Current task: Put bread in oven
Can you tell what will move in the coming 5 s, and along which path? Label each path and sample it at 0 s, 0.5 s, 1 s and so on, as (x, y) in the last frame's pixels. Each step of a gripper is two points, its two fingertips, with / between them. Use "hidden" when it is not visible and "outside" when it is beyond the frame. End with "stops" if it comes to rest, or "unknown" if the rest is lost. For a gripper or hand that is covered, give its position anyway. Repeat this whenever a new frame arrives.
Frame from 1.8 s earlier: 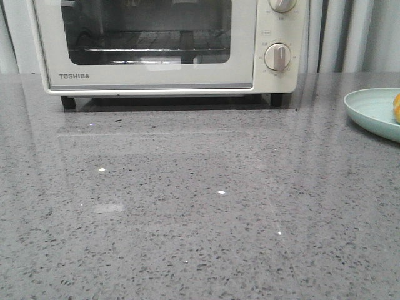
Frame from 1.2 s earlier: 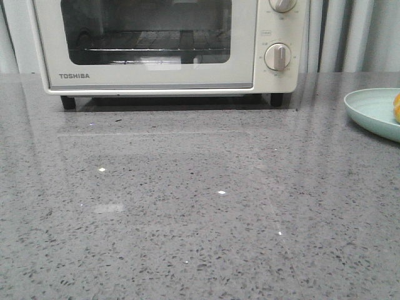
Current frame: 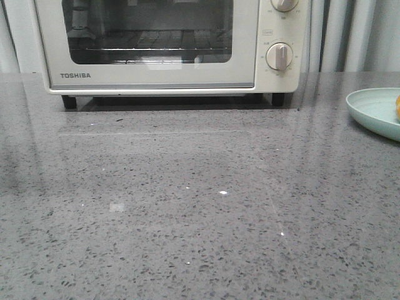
oven door with glass window: (148, 41) (148, 41) (148, 41) (148, 41) (148, 42) (148, 42) (147, 48) (145, 58) (141, 82) (141, 103) (141, 114)
left gripper: outside outside outside outside outside outside outside (102, 61)/(109, 51) (86, 105)/(96, 93) (68, 57)/(78, 45) outside

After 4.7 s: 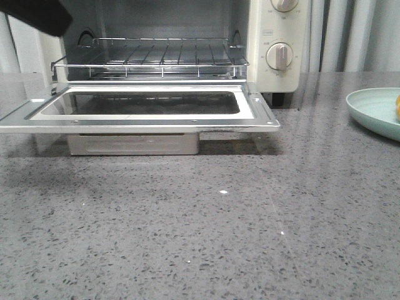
golden croissant: (398, 108) (398, 108) (398, 108) (398, 108) (398, 108) hidden (229, 6) (173, 20) (162, 15) (160, 26) (164, 40)
right gripper: outside outside outside outside outside outside outside (185, 26)/(174, 14) (175, 20)/(159, 7) (158, 29)/(161, 10) (141, 34)/(170, 14)

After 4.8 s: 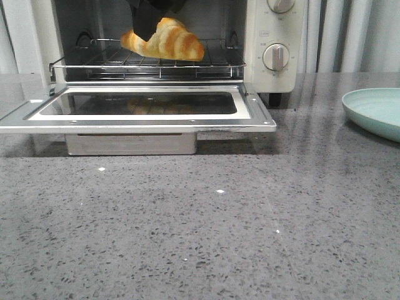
right gripper: (143, 39)/(173, 15) (137, 25)/(164, 12) outside outside outside outside outside outside outside outside outside

